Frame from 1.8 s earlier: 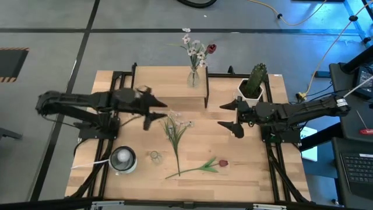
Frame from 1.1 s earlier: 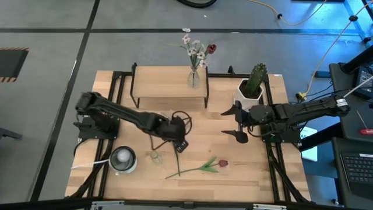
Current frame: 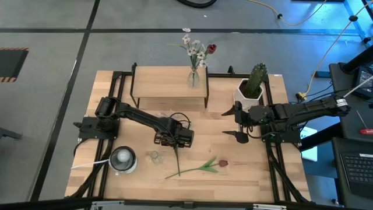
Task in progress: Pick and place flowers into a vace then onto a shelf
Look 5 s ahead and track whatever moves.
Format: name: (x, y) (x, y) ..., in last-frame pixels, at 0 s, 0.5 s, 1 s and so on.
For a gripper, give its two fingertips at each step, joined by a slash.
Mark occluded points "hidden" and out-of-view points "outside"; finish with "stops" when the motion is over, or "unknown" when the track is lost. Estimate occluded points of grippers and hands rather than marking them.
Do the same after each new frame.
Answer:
white flower bunch: (175, 135) (175, 135) (176, 135) (178, 132) (179, 122) (163, 112) (148, 109) (133, 106) (119, 112) (120, 119) (131, 122)
robot's left gripper: (171, 144)/(179, 145) (172, 147)/(179, 147) (173, 147)/(178, 147) (175, 145)/(176, 145) (182, 132)/(182, 132) (167, 119)/(167, 119) (160, 130)/(160, 130) (147, 126)/(147, 126) (137, 128)/(137, 128) (142, 139)/(142, 139) (148, 141)/(148, 141)
robot's right gripper: (222, 133)/(221, 116) (222, 133)/(222, 116) (223, 133)/(222, 116) (223, 133)/(222, 116) (223, 133)/(222, 116) (223, 133)/(222, 116) (220, 130)/(219, 113) (217, 118)/(220, 103) (210, 118)/(214, 105) (204, 119)/(208, 106) (204, 119)/(208, 106)

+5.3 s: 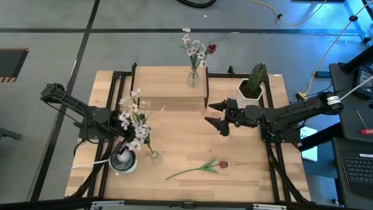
white flower bunch: (137, 124) (136, 126) (146, 130) (146, 131) (146, 132) (147, 133) (152, 131) (156, 134) (158, 138) (160, 142) (161, 142)
robot's left gripper: (150, 142)/(149, 142) (149, 144)/(149, 144) (154, 146)/(154, 146) (153, 148)/(153, 148) (152, 146)/(152, 146) (156, 145)/(155, 146) (158, 142)/(156, 144) (159, 140)/(155, 146) stops

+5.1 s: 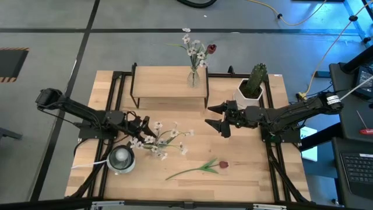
robot's left gripper: (157, 138)/(154, 143) (154, 132)/(152, 138) (142, 117)/(141, 122) (139, 106)/(139, 111) stops
robot's right gripper: (205, 121)/(207, 109) (205, 122)/(207, 110) (205, 122)/(207, 110) (205, 142)/(208, 127) (214, 168)/(218, 152) (215, 177)/(228, 169) (200, 166)/(213, 173) (207, 160)/(221, 167) (201, 161)/(214, 168) (205, 160)/(218, 167) (202, 158)/(217, 158)

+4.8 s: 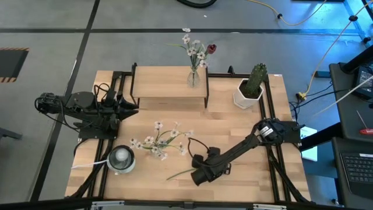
red tulip: (203, 168) (202, 166) (202, 166) (202, 166) (203, 166) (203, 165) (204, 164) (197, 157) (199, 145) (209, 132) (214, 145)
robot's right gripper: (204, 160)/(218, 164) (201, 155)/(214, 150) (199, 156)/(213, 151) (199, 156)/(213, 152) (200, 156)/(208, 154) (202, 155)/(206, 154) (203, 153)/(203, 153) (191, 150)/(191, 150) (192, 140)/(192, 139) (205, 132)/(205, 132) (211, 142)/(211, 142)

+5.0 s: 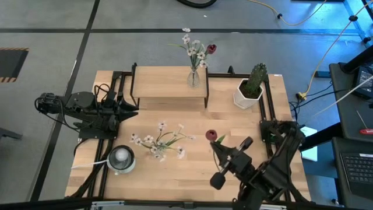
white flower bunch: (161, 142) (161, 142) (161, 142) (161, 142) (161, 142) (161, 142) (161, 142) (161, 142) (161, 142) (159, 142) (156, 137)
red tulip: (214, 145) (205, 149) (190, 156) (190, 158) (195, 159) (196, 157) (194, 152) (182, 159) (178, 139) (174, 128) (162, 132)
robot's right gripper: (211, 142)/(211, 142) (204, 151)/(204, 151) (183, 159)/(183, 159) (182, 166)/(182, 166) (171, 171)/(171, 171) (204, 150)/(204, 150) (191, 153)/(191, 152) (180, 159)/(180, 159) (175, 139)/(175, 139) (171, 128)/(171, 128) (156, 129)/(156, 129)

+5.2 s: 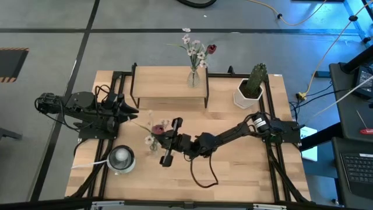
white flower bunch: (155, 134) (156, 137) (157, 136) (159, 135) (159, 135) (160, 135) (162, 135) stops
red tulip: (157, 134) (152, 142) (150, 145) (149, 147) (151, 149) (151, 151) (143, 148) (136, 147) (135, 150) stops
robot's left gripper: (139, 112)/(138, 116) (139, 112)/(138, 116) (139, 112)/(138, 116) (139, 112)/(138, 116) (139, 112)/(138, 116) (139, 112)/(138, 116) (139, 113)/(138, 118) (138, 118)/(135, 124) (138, 120)/(136, 126) (138, 127)/(136, 134) (144, 134)/(141, 141)
robot's right gripper: (153, 132)/(153, 132) (149, 141)/(149, 141) (145, 145)/(145, 145) (146, 147)/(146, 146) (145, 149)/(146, 143) (151, 154)/(153, 145) (165, 148)/(167, 139) (188, 156)/(192, 149) (197, 164)/(202, 158) stops

